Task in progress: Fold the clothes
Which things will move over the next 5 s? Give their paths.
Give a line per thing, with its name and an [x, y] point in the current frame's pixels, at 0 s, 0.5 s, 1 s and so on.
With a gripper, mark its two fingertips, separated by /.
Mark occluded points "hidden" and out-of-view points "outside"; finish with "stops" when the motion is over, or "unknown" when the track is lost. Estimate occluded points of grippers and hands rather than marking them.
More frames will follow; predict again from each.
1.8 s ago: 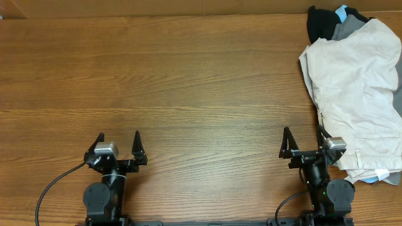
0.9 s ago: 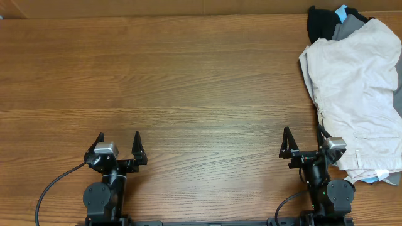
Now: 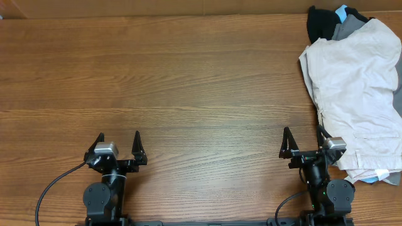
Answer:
robot's left gripper: [103, 134]/[136, 132] [102, 134]/[135, 132] [104, 134]/[136, 132] [99, 129]/[133, 127] [102, 99]/[137, 98] [118, 86]/[149, 86] [132, 101]/[158, 98] [132, 101]/[158, 98] [132, 99]/[158, 97] [132, 98]/[158, 96] [133, 81]/[148, 80]
robot's right gripper: [286, 128]/[317, 126] [287, 127]/[318, 124] [291, 124]/[323, 120] [302, 122]/[342, 116] [311, 98]/[353, 94] [288, 82]/[322, 81] [282, 87]/[308, 96] [399, 119]/outside outside [393, 154]/[394, 161] [397, 133]/[397, 133]

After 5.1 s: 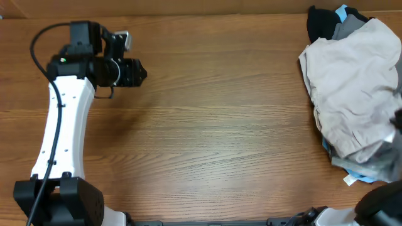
beige shorts: [354, 87] [324, 87] [272, 94] [237, 101] [222, 104] [222, 103] [225, 98] [220, 89] [219, 80] [222, 71] [234, 70]
robot's left gripper: [131, 74]/[145, 73] [113, 51]/[119, 51] [78, 47]/[88, 45] [76, 53]/[100, 49] [98, 60]/[120, 57] [108, 63]/[129, 61] [118, 63]/[135, 63] [115, 47]/[137, 48] [82, 32]/[109, 32] [95, 43]/[118, 43] [154, 72]/[173, 79]
robot's right gripper: [393, 118]/[393, 119] [299, 83]/[299, 84] [205, 105]/[208, 104] [213, 104]/[239, 105] [233, 135]/[257, 144] [219, 146]/[233, 154] [239, 116]/[239, 116] [245, 74]/[246, 74] [204, 80]/[205, 80] [243, 46]/[244, 46] [255, 41]/[256, 41]

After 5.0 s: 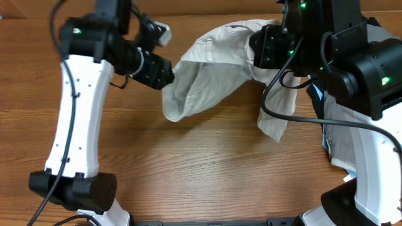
beige shorts: [234, 70] [248, 67] [247, 67] [232, 65] [217, 64] [204, 68] [205, 91] [207, 107] [210, 99] stops
robot's left gripper: [154, 72]/[173, 79] [168, 88]/[186, 89] [184, 100]/[184, 100] [159, 47]/[159, 47] [139, 49]/[139, 49] [85, 57]/[85, 57] [77, 101]/[77, 101] [126, 55]/[126, 55] [144, 57]/[161, 55] [133, 55]/[163, 53] [130, 53]/[161, 51]
robot's right gripper: [255, 41]/[256, 41] [269, 36]/[270, 36] [272, 36]/[273, 36] [285, 56]/[285, 56] [277, 65]/[278, 65] [310, 80]/[311, 80] [312, 102]/[313, 103] [257, 64]/[258, 65] [235, 44]/[252, 49] [237, 58]/[254, 63] [235, 66]/[245, 71]

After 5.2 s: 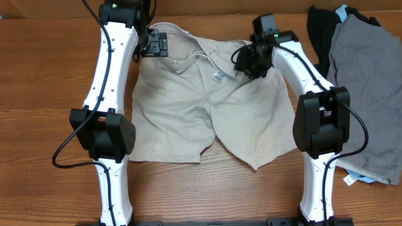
beige shorts: [210, 99] [212, 96] [215, 87] [219, 79] [220, 75] [220, 75] [221, 75] [221, 76] [221, 77] [220, 81] [220, 85]
robot's left gripper: [129, 55]/[160, 53] [129, 55]/[160, 53] [130, 54]/[161, 52] [135, 53]/[166, 50] [133, 51]/[163, 49] [103, 40]/[136, 34] [102, 40]/[135, 34] [102, 40]/[135, 36] [102, 38]/[135, 35] stops
robot's right gripper: [235, 68]/[243, 72] [234, 73]/[235, 73] [231, 30]/[232, 30] outside/[271, 11] [247, 30]/[269, 46] [210, 85]/[232, 88] [217, 108]/[241, 110] [221, 125]/[247, 126] [208, 91]/[232, 92] [208, 81]/[234, 79] [214, 101]/[240, 98]

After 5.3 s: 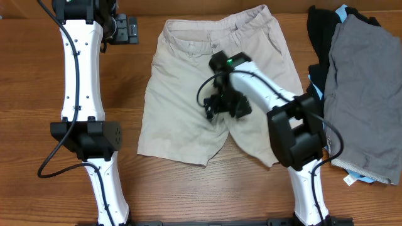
beige shorts: [219, 88] [212, 109] [212, 109] [212, 109] [212, 109] [212, 109] [212, 109] [212, 109] [212, 109] [208, 104] [204, 100]
robot's left gripper: [99, 41]/[133, 38] [95, 37]/[129, 36] [142, 12]/[171, 21] [176, 36]/[200, 46] [182, 43]/[189, 45] [175, 49]/[194, 50] [174, 48]/[192, 45] [179, 49]/[191, 45] [185, 48]/[185, 48] [184, 20]/[184, 20] [164, 32]/[189, 25]
robot's right gripper: [210, 121]/[237, 118] [186, 152]/[214, 145] [232, 86]/[262, 93] [241, 83]/[271, 91] [242, 83]/[272, 91] [242, 84]/[272, 91] [242, 83]/[272, 91] [242, 83]/[272, 91] [243, 83]/[273, 90] [243, 81]/[273, 88] [242, 76]/[271, 83]

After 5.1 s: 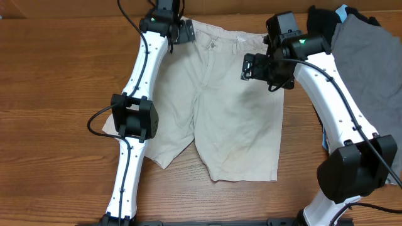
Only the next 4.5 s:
beige shorts: [203, 99] [203, 99] [203, 99] [206, 100] [212, 102] [226, 114] [226, 114] [224, 115] [197, 120] [168, 120]
robot's left gripper: [162, 41]/[188, 34] [145, 40]/[176, 38] [142, 37]/[174, 38] [143, 28]/[175, 30] [145, 26]/[177, 29] [160, 24]/[187, 29] [164, 42]/[189, 47] [173, 62]/[174, 62] [106, 94]/[111, 92] [77, 105]/[93, 97]
robot's right gripper: [243, 75]/[273, 81] [241, 98]/[270, 106] [231, 124]/[258, 131] [234, 131]/[260, 141] [258, 126]/[279, 142] [284, 121]/[306, 139] [276, 98]/[301, 113] [277, 98]/[301, 112] [277, 96]/[301, 110] [276, 92]/[301, 106]

